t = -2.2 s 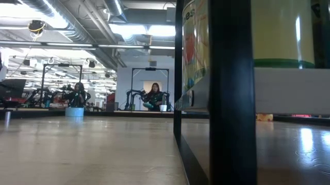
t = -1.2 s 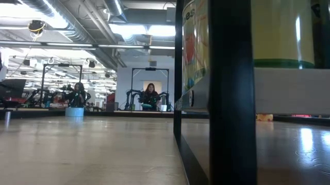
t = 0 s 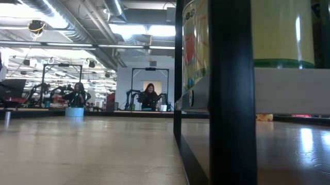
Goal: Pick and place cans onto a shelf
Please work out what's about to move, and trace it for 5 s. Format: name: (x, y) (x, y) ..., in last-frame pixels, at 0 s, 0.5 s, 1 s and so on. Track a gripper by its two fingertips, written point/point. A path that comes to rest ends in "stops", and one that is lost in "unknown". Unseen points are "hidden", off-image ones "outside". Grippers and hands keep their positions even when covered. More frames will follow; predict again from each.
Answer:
robot's left gripper: outside outside outside outside outside outside (109, 25)/(111, 25) (109, 52)/(109, 52) (104, 67)/(107, 68) (80, 88)/(82, 89) (83, 103)/(86, 104)
robot's right gripper: outside outside outside outside outside outside (233, 19)/(233, 19) (238, 29)/(238, 29) (233, 30)/(234, 30) (230, 29)/(231, 29) (229, 29)/(229, 29)

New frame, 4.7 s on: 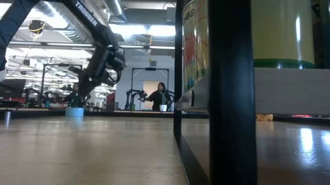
light blue salmon can: (75, 112) (75, 112) (75, 112) (75, 112) (75, 112) (75, 112) (74, 112) (75, 112) (85, 112) (105, 113) (124, 115)
robot's left gripper: (81, 96)/(83, 97) (82, 103)/(84, 103) (81, 103)/(83, 104) (78, 107)/(80, 108) (81, 107)/(84, 107) (84, 107)/(86, 107) (79, 110)/(82, 111) (80, 112)/(81, 112) (94, 108)/(94, 108) (116, 103)/(116, 103) (131, 116)/(131, 116)

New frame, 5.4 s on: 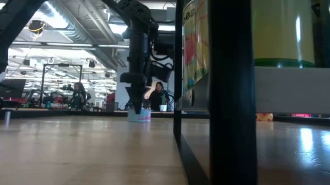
light blue salmon can: (139, 116) (146, 116) stops
robot's left gripper: (137, 114)/(137, 114) (153, 98)/(153, 98) (156, 71)/(156, 71) (139, 23)/(139, 23) (101, 13)/(101, 13) (79, 21)/(79, 21) stops
robot's right gripper: (227, 29)/(228, 29) (227, 29)/(228, 29) (227, 29)/(227, 29) (216, 22)/(216, 22) (174, 19)/(175, 20) (160, 47)/(160, 47) (149, 69)/(148, 70) (149, 101)/(148, 100) (147, 104)/(147, 104) (147, 105)/(146, 105) (147, 112)/(147, 111)

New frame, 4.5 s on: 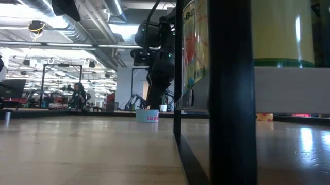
light blue salmon can: (147, 116) (147, 116) (147, 116) (149, 105) (153, 81) (165, 70) (175, 70) hidden hidden hidden hidden
robot's right gripper: (147, 105)/(146, 105) (147, 112)/(147, 111) (146, 118)/(146, 117) (148, 107)/(148, 107) (148, 74)/(148, 74) (163, 65)/(163, 65) (173, 66)/(173, 66) (179, 59)/(179, 59) (187, 41)/(187, 41) (232, 30)/(232, 30) (308, 9)/(308, 9)

